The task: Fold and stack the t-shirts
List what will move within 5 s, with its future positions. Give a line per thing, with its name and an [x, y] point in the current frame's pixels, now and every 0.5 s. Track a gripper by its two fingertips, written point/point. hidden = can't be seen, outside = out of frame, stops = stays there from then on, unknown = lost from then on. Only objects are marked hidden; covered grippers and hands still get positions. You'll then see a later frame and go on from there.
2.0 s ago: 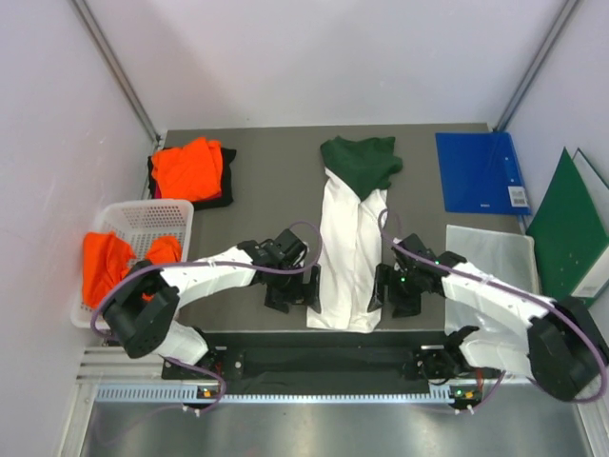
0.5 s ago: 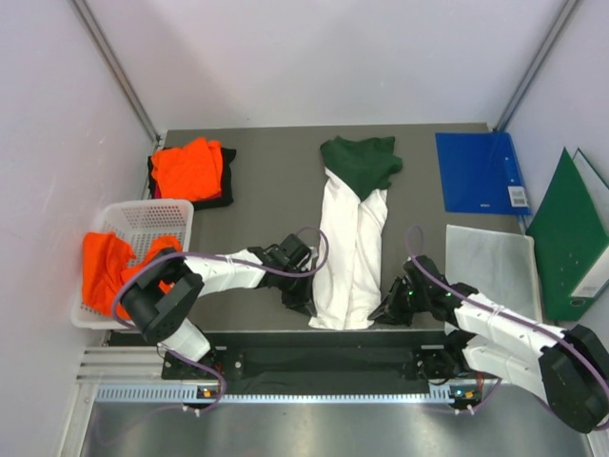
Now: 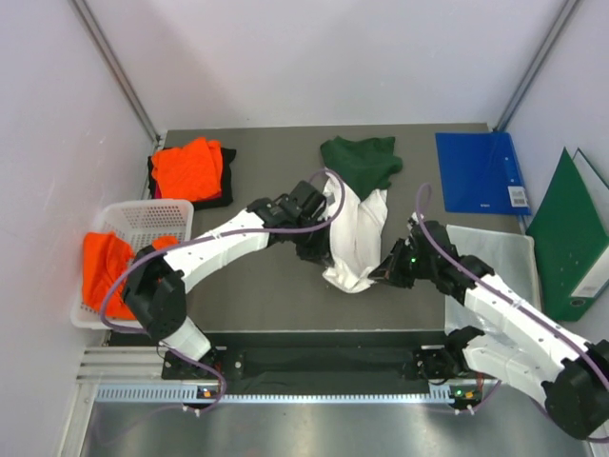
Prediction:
white and green t-shirt: [358, 208] [356, 201] [356, 197] [357, 194] [357, 195] [357, 197] [356, 200] [355, 202] [351, 196] [353, 191] [352, 188]
robot's left gripper: [332, 265]/[332, 265] [329, 224]/[329, 224] [309, 196]/[334, 188] [301, 238]/[324, 229] [317, 232]/[326, 228] [332, 248]/[332, 248] [324, 271]/[324, 271] [339, 228]/[339, 228] [333, 181]/[333, 181] [326, 174]/[335, 152] [303, 171]/[313, 152]
robot's right gripper: [371, 275]/[371, 275] [377, 223]/[377, 223] [364, 189]/[386, 197] [377, 215]/[399, 228] [368, 236]/[378, 248] [368, 248]/[369, 250] [367, 269]/[368, 270] [369, 230]/[370, 230] [367, 179]/[368, 180] [372, 167]/[373, 169] [380, 135]/[400, 153]

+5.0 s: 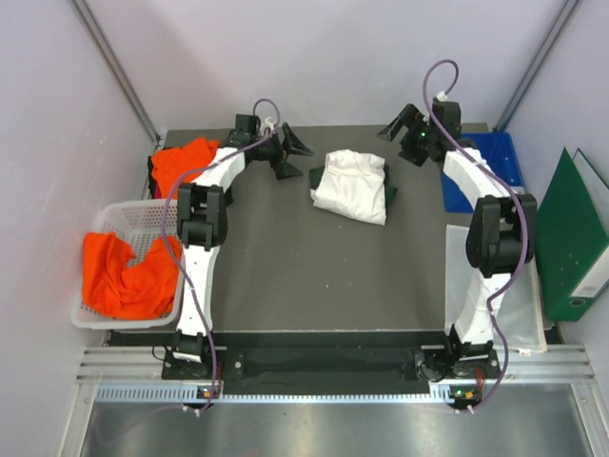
white and green t-shirt: [352, 188] [352, 188] [351, 187] [348, 192] [346, 200] [344, 206] stops
robot's left gripper: [304, 173]/[314, 154] [318, 189]/[329, 178] [326, 195]/[326, 195] [318, 209]/[318, 209] [313, 223]/[313, 223] [293, 225]/[317, 217] [302, 180]/[324, 174] [314, 174]/[324, 170] [324, 171]/[324, 171] [314, 172]/[314, 172] [316, 176]/[316, 176]
robot's right gripper: [378, 136]/[398, 153] [373, 188]/[386, 200] [374, 198]/[376, 200] [379, 210]/[379, 210] [381, 227]/[381, 227] [374, 221]/[392, 233] [368, 186]/[389, 197] [363, 179]/[376, 188] [362, 178]/[366, 181] [366, 171]/[366, 172] [372, 183]/[373, 184]

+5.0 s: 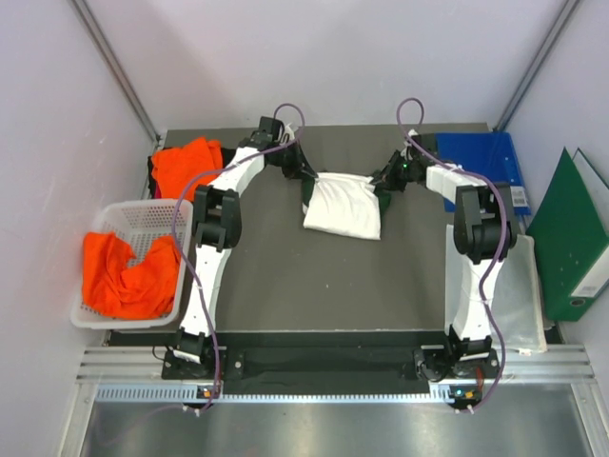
stack of folded orange and black t-shirts: [191, 173] [191, 173] [191, 173] [191, 173] [191, 173] [191, 173] [191, 173] [191, 173] [192, 174] [195, 174] [219, 175]
robot's left gripper: [315, 176]/[315, 176] [295, 178]/[314, 168] [315, 160]/[315, 160] [332, 194]/[332, 194] [326, 206]/[326, 206] [307, 198]/[310, 197] [217, 160]/[247, 159] [209, 181]/[234, 190] [208, 188]/[215, 192] [216, 194]/[218, 195] [244, 195]/[247, 196]
robot's right gripper: [373, 184]/[373, 184] [384, 162]/[404, 173] [374, 157]/[376, 157] [350, 177]/[350, 177] [353, 180]/[353, 180] [358, 184]/[358, 184] [371, 157]/[380, 161] [372, 161]/[382, 165] [379, 161]/[390, 165] [374, 162]/[397, 172] [374, 167]/[398, 178]

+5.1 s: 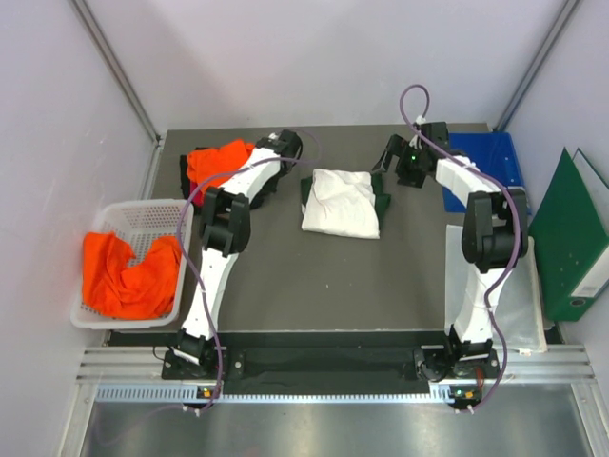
white and green t-shirt: [344, 204] [344, 204] [344, 204] [344, 204] [344, 204] [344, 204] [344, 204] [344, 204] [347, 202] [326, 179] [287, 144]
stack of folded orange and black t-shirts: [226, 175] [246, 178] [254, 178] stops
robot's left gripper: [251, 195]/[255, 196] [277, 193]/[280, 194] [283, 192]/[311, 197] [293, 190]/[321, 192] [298, 194]/[324, 193] [290, 184]/[318, 183] [300, 200]/[326, 197] [305, 209]/[329, 204] [323, 206]/[325, 206] [326, 177]/[330, 176] [268, 142]/[272, 141]
robot's right gripper: [375, 171]/[398, 182] [376, 175]/[400, 186] [377, 177]/[401, 188] [377, 177]/[401, 188] [376, 177]/[399, 188] [373, 176]/[393, 186] [352, 177]/[352, 177] [333, 191]/[333, 191] [334, 180]/[352, 189] [362, 182]/[387, 189] [366, 202]/[390, 210]

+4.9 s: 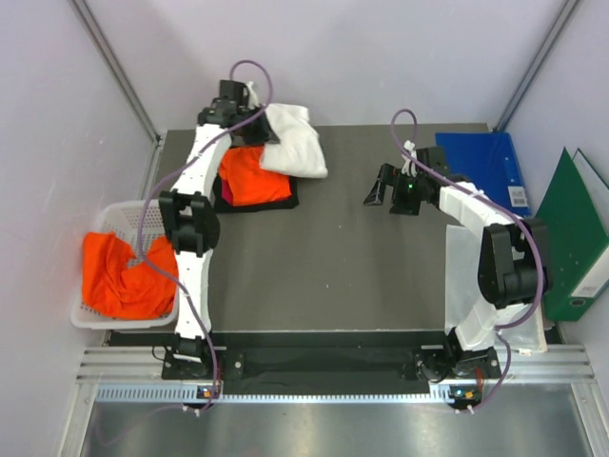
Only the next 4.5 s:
white and green t-shirt: [290, 143] [263, 155] [261, 165] [259, 168] [258, 169] [255, 168] [252, 167] [226, 164] [181, 160] [169, 162]
stack of folded orange and black t-shirts: [254, 178] [254, 178] [254, 178] [254, 178] [254, 178] [254, 178] [254, 178] [229, 175] [190, 170] [180, 169]
robot's left gripper: [274, 143]/[278, 141] [239, 159]/[243, 157] [235, 175]/[239, 173] [226, 178]/[233, 174] [218, 157]/[249, 150] [309, 157]/[309, 157] [299, 194]/[299, 194] [266, 193]/[266, 193] [213, 190]/[213, 190] [201, 184]/[227, 174]
robot's right gripper: [366, 203]/[390, 210] [364, 204]/[388, 212] [363, 206]/[387, 215] [362, 207]/[386, 216] [362, 208]/[385, 217] [363, 208]/[386, 217] [369, 204]/[392, 214] [368, 200]/[391, 211] [367, 200]/[389, 211] [369, 187]/[393, 197]

